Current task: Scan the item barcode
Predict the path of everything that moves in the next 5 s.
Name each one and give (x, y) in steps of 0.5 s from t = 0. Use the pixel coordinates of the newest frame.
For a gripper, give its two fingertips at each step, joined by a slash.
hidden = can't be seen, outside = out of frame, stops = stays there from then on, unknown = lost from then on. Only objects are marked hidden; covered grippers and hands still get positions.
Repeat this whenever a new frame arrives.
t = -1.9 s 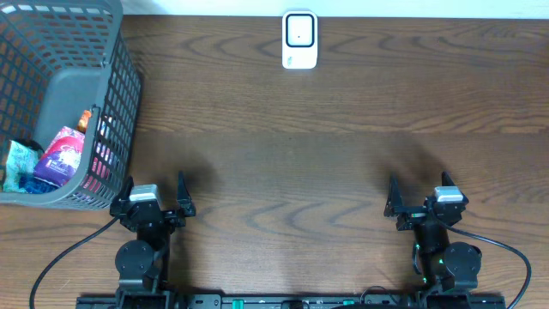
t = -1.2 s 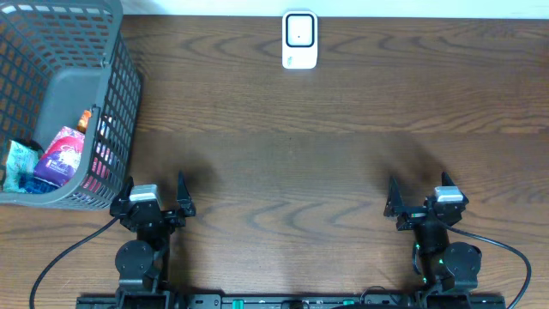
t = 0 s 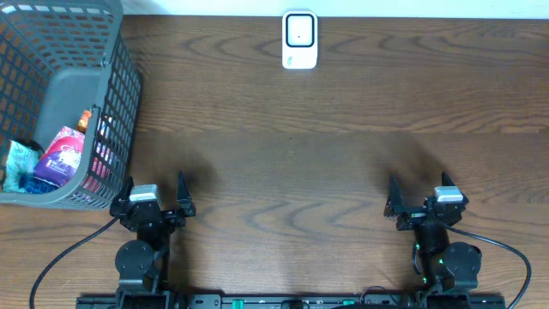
left gripper: (130, 177)/(181, 172) (133, 166)/(186, 170) (136, 156)/(191, 168) (127, 117)/(179, 134) (101, 37)/(142, 54) (28, 22)/(62, 47) (26, 66)/(57, 89) (53, 110)/(82, 120) (53, 116)/(80, 126) (53, 123)/(78, 132) (43, 102)/(70, 116)

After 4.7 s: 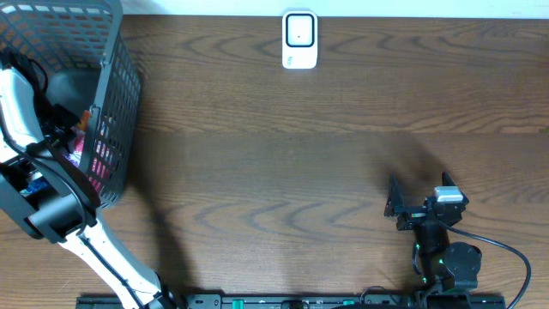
pink and purple packet: (75, 160) (75, 160) (75, 159) (75, 158) (74, 157) (71, 153) (36, 112) (183, 67) (286, 109) (324, 140) (337, 142)
left gripper: (53, 125)/(77, 135) (36, 87)/(65, 103) (33, 68)/(64, 87) (62, 102)/(86, 112) (68, 127)/(89, 133) (67, 118)/(88, 124) (27, 86)/(41, 92) (174, 60)/(192, 75) (290, 97)/(310, 105) (314, 119)/(339, 124) (213, 82)/(245, 95)

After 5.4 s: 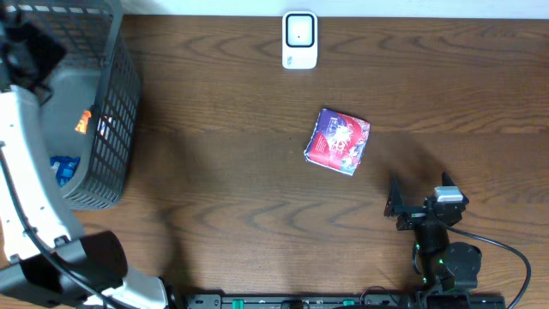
pink and purple packet: (337, 142) (337, 142) (337, 142) (337, 142) (337, 142) (337, 142) (337, 142) (337, 142) (337, 142) (371, 142) (371, 142)
small orange tissue pack: (93, 124) (93, 124) hidden hidden hidden (51, 65) (135, 65) (241, 87) (294, 139) (337, 142) (331, 139)
left gripper: (31, 33)/(63, 57) (43, 71)/(71, 84) (54, 92)/(79, 101) (65, 102)/(88, 111) (75, 112)/(97, 121) (55, 80)/(73, 91) (122, 49)/(140, 69) (230, 81)/(254, 84) (282, 132)/(306, 135) (325, 136)/(349, 138) (315, 135)/(347, 136)

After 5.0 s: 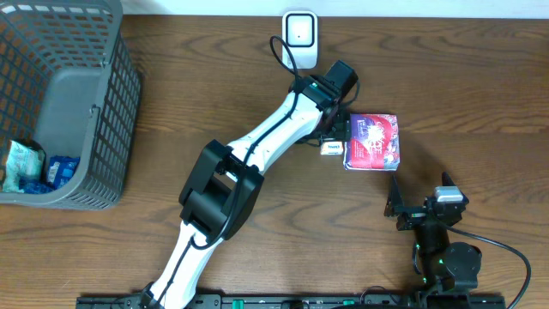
blue snack wrapper: (51, 175) (51, 175) (51, 175) (51, 175) (51, 175) hidden hidden hidden hidden (58, 65) (199, 48)
left gripper: (315, 135)/(347, 136) (240, 31)/(262, 57) (80, 49)/(107, 76) (43, 95)/(71, 112) (50, 151)/(77, 154) (53, 162)/(76, 163) (55, 164)/(73, 165) (57, 166)/(70, 167) (33, 112)/(47, 117) (62, 70)/(76, 80) (197, 53)/(209, 67)

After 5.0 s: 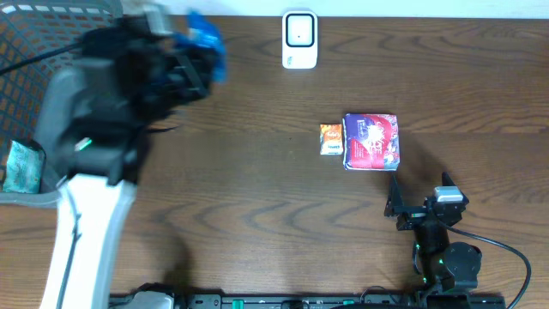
blue snack wrapper: (199, 48) (298, 110) hidden (297, 130) stops
left gripper: (197, 53)/(209, 67) (294, 105)/(303, 116) (305, 125)/(316, 139) (274, 70)/(290, 89) (103, 50)/(135, 77) (56, 90)/(89, 112) (19, 126)/(53, 142) (19, 143)/(50, 154) (19, 160)/(48, 166) (18, 162)/(45, 167) (19, 165)/(45, 169)

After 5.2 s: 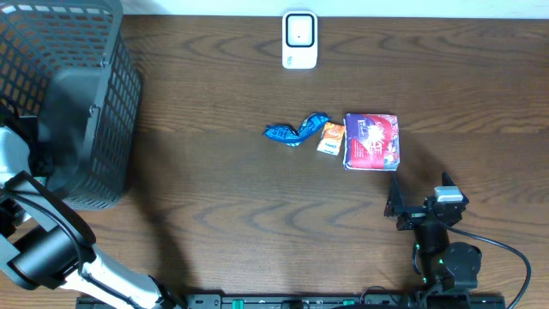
teal wipes packet: hidden (34, 167) (44, 162) (51, 160) (51, 160) hidden hidden (51, 160) (36, 136) (46, 75) (94, 39)
left gripper: (21, 167)/(46, 171) (27, 158)/(49, 161) (26, 120)/(50, 128) (27, 94)/(58, 107) (43, 125)/(73, 132) (48, 143)/(77, 148) (49, 152)/(76, 156) (47, 157)/(72, 160) (35, 133)/(53, 140) (40, 74)/(60, 86) (79, 41)/(100, 55)

